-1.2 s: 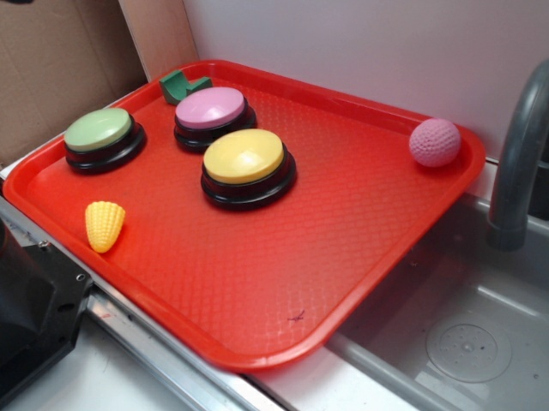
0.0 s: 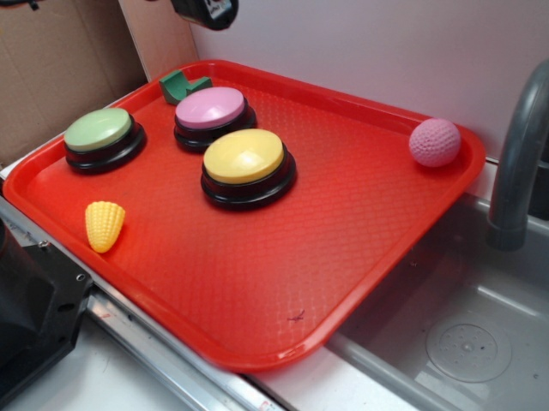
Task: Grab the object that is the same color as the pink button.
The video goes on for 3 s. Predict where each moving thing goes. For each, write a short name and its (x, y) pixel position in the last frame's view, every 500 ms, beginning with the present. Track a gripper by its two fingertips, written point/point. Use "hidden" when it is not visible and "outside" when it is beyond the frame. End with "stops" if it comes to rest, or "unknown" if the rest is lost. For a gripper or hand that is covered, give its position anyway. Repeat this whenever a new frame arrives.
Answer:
pink dimpled ball: (434, 142) (434, 142) (434, 142) (434, 142) (434, 142) hidden (341, 63)
robot's right gripper: outside/(221, 19) (247, 29)/(291, 48) (349, 70)/(408, 82) (382, 106)/(446, 118) (403, 137)/(455, 149) (406, 152)/(433, 161) (317, 73)/(334, 78)

